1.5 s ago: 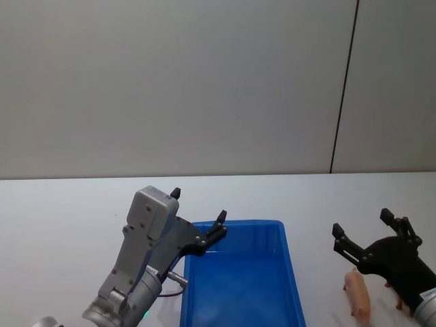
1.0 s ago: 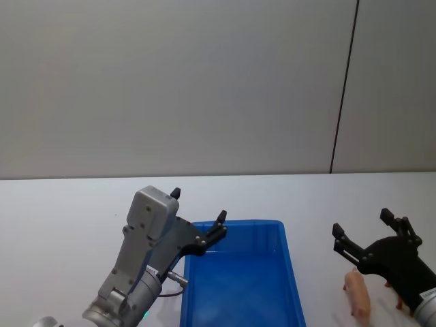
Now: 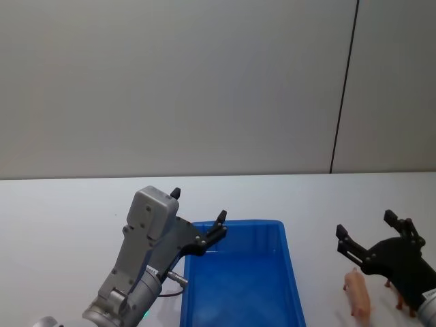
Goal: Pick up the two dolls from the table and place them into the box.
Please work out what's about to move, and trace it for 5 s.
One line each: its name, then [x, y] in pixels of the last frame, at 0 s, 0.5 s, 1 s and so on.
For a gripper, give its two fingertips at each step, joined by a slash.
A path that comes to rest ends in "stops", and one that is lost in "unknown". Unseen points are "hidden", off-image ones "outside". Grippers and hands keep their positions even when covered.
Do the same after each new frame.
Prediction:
brown toy lion: [410, 289] [410, 289] [410, 289] [410, 289] [410, 289] [405, 272] [374, 242] [326, 227] [276, 254] [225, 282] [229, 283]
robot's right gripper: [341, 231]/[386, 216] [361, 242]/[407, 229] [386, 264]/[434, 254] [398, 286]/outside [402, 293]/[431, 287] [401, 280]/[420, 276] [375, 248]/[394, 242] [322, 233]/[339, 225] [272, 237]/[292, 225] [260, 243]/[296, 223] [299, 243]/[339, 226]

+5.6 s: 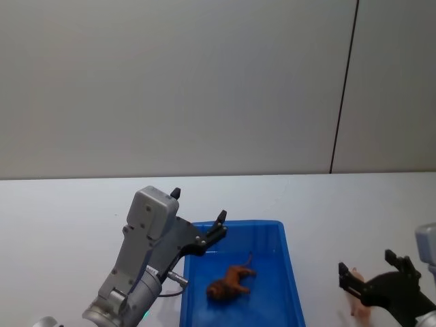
pink toy pig: [358, 297] [358, 297] [359, 296] [355, 285] [328, 259] [289, 247] [252, 295] [250, 318] stops
robot's left gripper: [177, 190]/[221, 211] [177, 190]/[221, 211] [177, 190]/[221, 211] [177, 190]/[221, 211] [177, 190]/[221, 211] [177, 190]/[221, 211] [177, 190]/[221, 211] [177, 190]/[221, 211] [177, 190]/[221, 212] [160, 201]/[204, 221] [128, 229]/[174, 245]
robot's right gripper: [341, 268]/[385, 255] [347, 292]/[389, 280] [346, 300]/[377, 291] [350, 294]/[366, 290] [327, 263]/[343, 257] [282, 243]/[296, 236] [252, 246]/[279, 231] [275, 247]/[314, 230] [316, 247]/[359, 234] [331, 247]/[375, 236] [336, 247]/[380, 237]

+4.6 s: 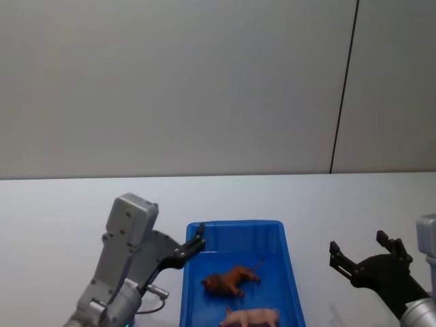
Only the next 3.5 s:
round blue toy: [121, 314] hidden hidden [121, 314] [121, 315] [120, 309] [128, 280] [158, 246]
robot's left gripper: [152, 207]/[197, 226] [123, 237]/[169, 251] [107, 266]/[153, 277] [107, 288]/[145, 297] [111, 309]/[129, 313] [110, 308]/[120, 311] [118, 277]/[125, 279] [150, 240]/[155, 242]

